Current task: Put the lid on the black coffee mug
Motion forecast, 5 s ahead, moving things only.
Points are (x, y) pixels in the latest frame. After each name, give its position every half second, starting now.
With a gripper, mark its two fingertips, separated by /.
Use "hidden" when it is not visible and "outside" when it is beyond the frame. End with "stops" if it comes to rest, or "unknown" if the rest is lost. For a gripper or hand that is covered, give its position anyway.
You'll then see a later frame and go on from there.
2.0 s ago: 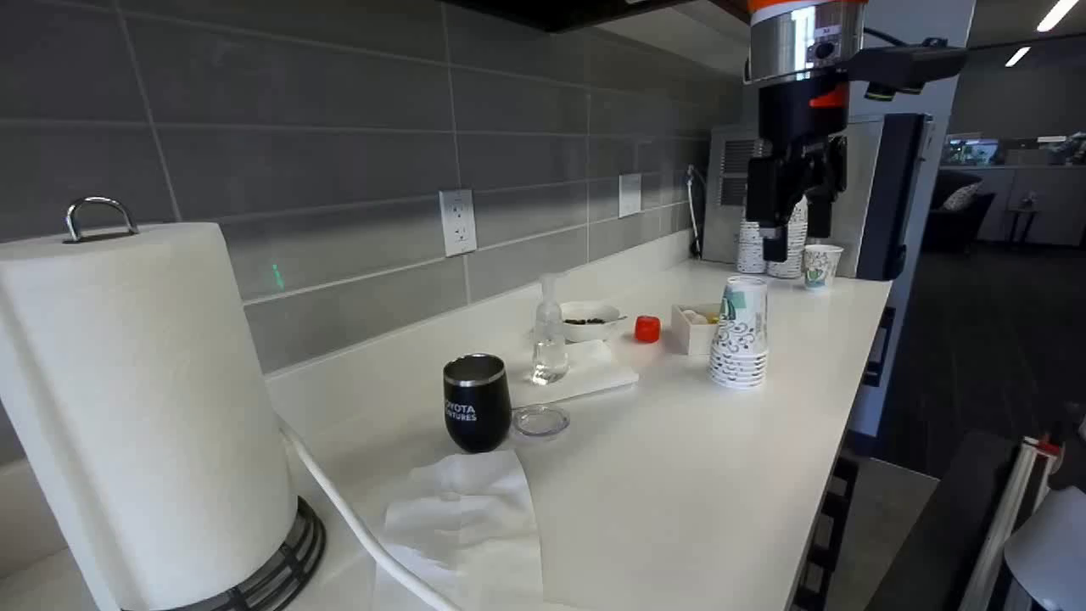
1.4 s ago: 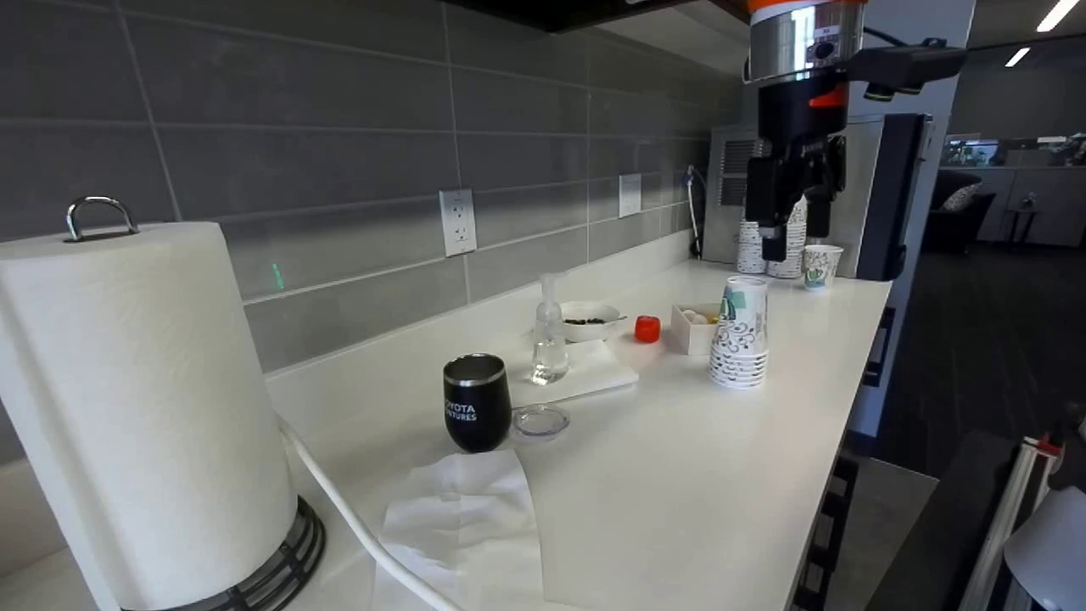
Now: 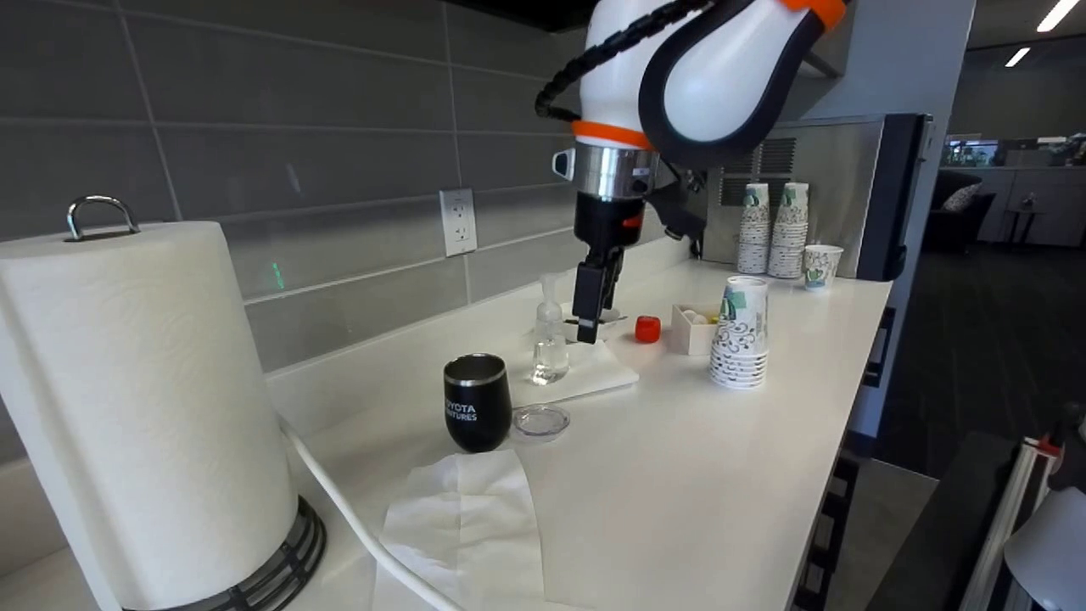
gripper: (601, 308)/(587, 340) (581, 347)/(567, 381) (563, 372)/(547, 406) (549, 393)/(532, 428) (546, 400)/(529, 435) (543, 402)/(526, 437) (543, 402)/(525, 436) (546, 402)/(529, 436) (556, 399)/(537, 433) (563, 399)/(542, 433) (567, 403)/(547, 439)

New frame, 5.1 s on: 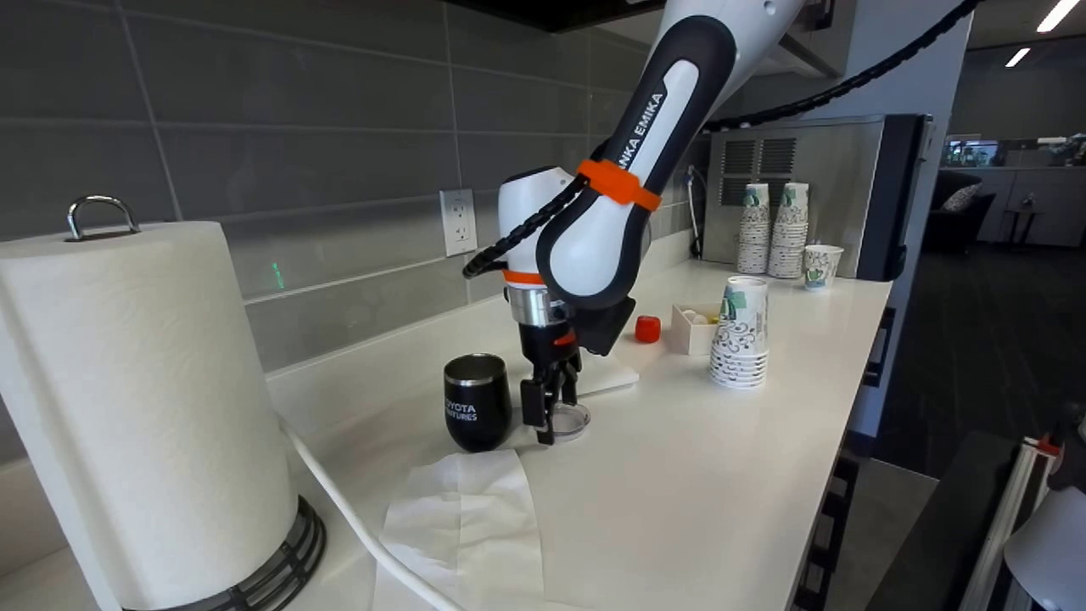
clear plastic lid: (562, 421) (560, 421) (560, 397) (547, 359) (524, 341) (500, 330) (490, 346) (481, 353) stops
gripper: (568, 404)/(548, 439) (568, 407)/(550, 439) (568, 384)/(549, 414) (558, 343)/(538, 371) (526, 321)/(509, 350) (505, 317)/(491, 345) (496, 334)/(485, 365) (484, 339)/(475, 372) stops

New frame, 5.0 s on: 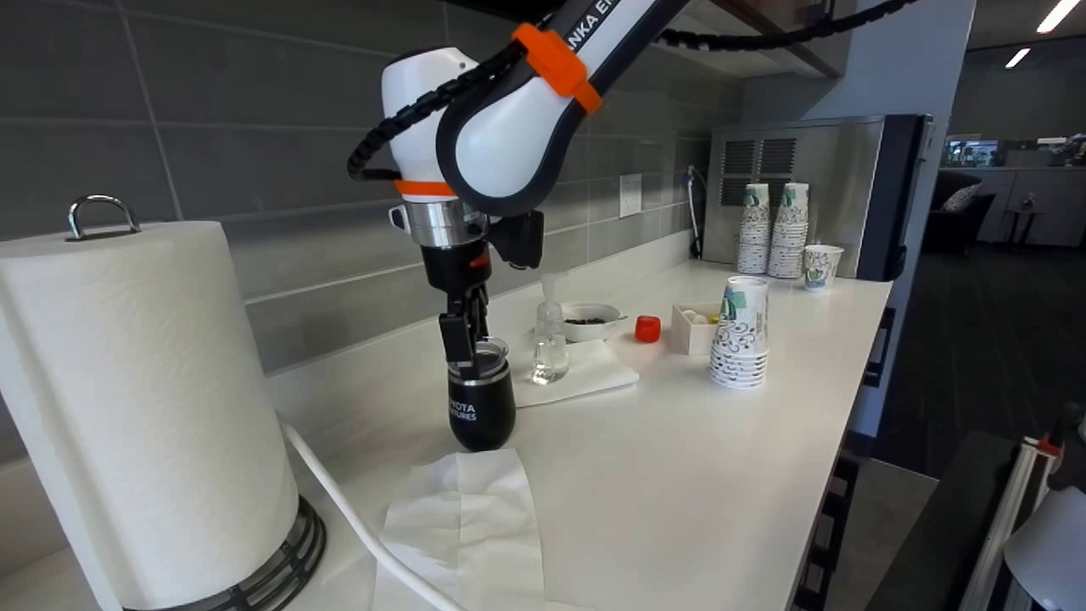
gripper: (481, 341)/(472, 375) (483, 341)/(475, 375) (480, 342)/(472, 376) (481, 342)/(473, 376) (484, 344)/(473, 376) (485, 345)/(473, 376) (485, 341)/(472, 376) (486, 340)/(473, 375) (484, 332)/(470, 367) (497, 327)/(484, 361) (531, 320)/(515, 354)

